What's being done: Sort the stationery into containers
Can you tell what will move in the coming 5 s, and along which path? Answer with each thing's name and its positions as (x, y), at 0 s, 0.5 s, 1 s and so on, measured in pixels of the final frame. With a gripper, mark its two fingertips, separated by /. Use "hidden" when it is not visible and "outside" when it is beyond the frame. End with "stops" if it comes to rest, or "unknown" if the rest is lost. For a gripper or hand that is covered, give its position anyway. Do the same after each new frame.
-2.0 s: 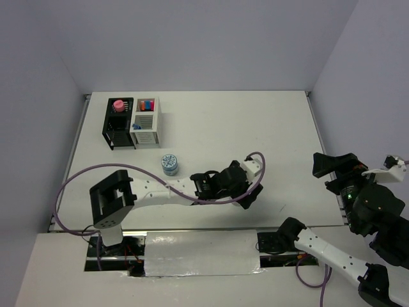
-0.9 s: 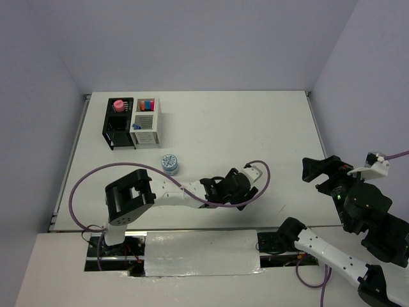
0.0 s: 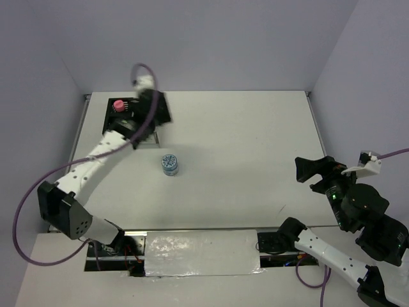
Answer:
blue patterned-lid jar: hidden (106, 114) (109, 115) (114, 116) (117, 118) (118, 121) (117, 126) (119, 129) stops
robot's left gripper: (147, 117)/(166, 113) (91, 118)/(107, 107) (101, 118)/(116, 109) (105, 118)/(119, 108) (109, 119)/(124, 111) (107, 123)/(122, 115) (107, 125)/(123, 118) (103, 122)/(123, 112) (151, 131)/(175, 130) (160, 157)/(182, 159) (157, 161)/(179, 162)
robot's right gripper: (296, 155)/(318, 163) (273, 155)/(296, 159) (272, 156)/(294, 159) (269, 157)/(291, 159) (268, 157)/(290, 160) (267, 158)/(289, 160) (266, 159)/(289, 160) (266, 159)/(289, 160) (264, 160)/(287, 161) (251, 165)/(273, 163) (248, 167)/(270, 164)

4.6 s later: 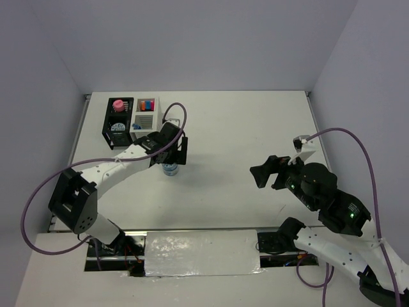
blue patterned-lid jar: (169, 164) (169, 165) (167, 163) (115, 118) (112, 117) (114, 118) stops
robot's left gripper: (160, 157)/(182, 159) (157, 162)/(179, 163) (159, 163)/(176, 164) (98, 117)/(115, 107) (102, 120)/(117, 111) (103, 121)/(118, 112) (107, 121)/(122, 113) (110, 124)/(125, 117) (107, 125)/(127, 116) (99, 116)/(121, 106) (79, 151)/(105, 140)
robot's right gripper: (250, 166)/(272, 163) (248, 167)/(269, 164) (247, 167)/(269, 163) (248, 167)/(270, 163) (248, 167)/(270, 163) (247, 168)/(268, 164) (246, 169)/(268, 164) (246, 169)/(267, 164) (246, 169)/(267, 164) (244, 169)/(266, 164) (271, 150)/(297, 148)

